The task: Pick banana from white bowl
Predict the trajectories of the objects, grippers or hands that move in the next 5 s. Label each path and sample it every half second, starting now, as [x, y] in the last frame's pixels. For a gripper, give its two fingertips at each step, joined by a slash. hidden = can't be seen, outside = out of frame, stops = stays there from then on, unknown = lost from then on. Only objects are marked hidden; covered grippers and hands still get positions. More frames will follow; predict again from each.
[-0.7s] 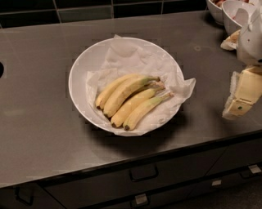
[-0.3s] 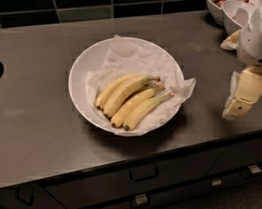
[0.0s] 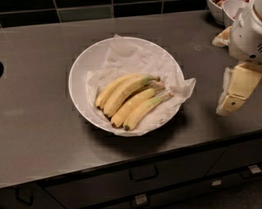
robot gripper: [214, 43]/[220, 113] [195, 43]/[205, 108] [181, 44]/[194, 105] [169, 45]/[186, 103] [150, 51]/[170, 101] [132, 59]/[153, 99] [123, 68]/[140, 98] [119, 75]/[136, 102] [117, 79]/[133, 103] [116, 82]/[131, 104] [116, 83]/[130, 105]

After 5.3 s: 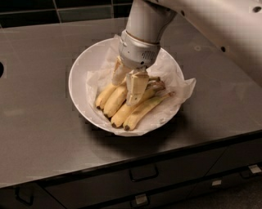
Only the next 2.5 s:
robot gripper: [115, 84]/[129, 105] [116, 86]/[130, 107] [117, 88]/[131, 108] [120, 89]/[129, 103] [121, 88]/[129, 102] [122, 87]/[129, 100]

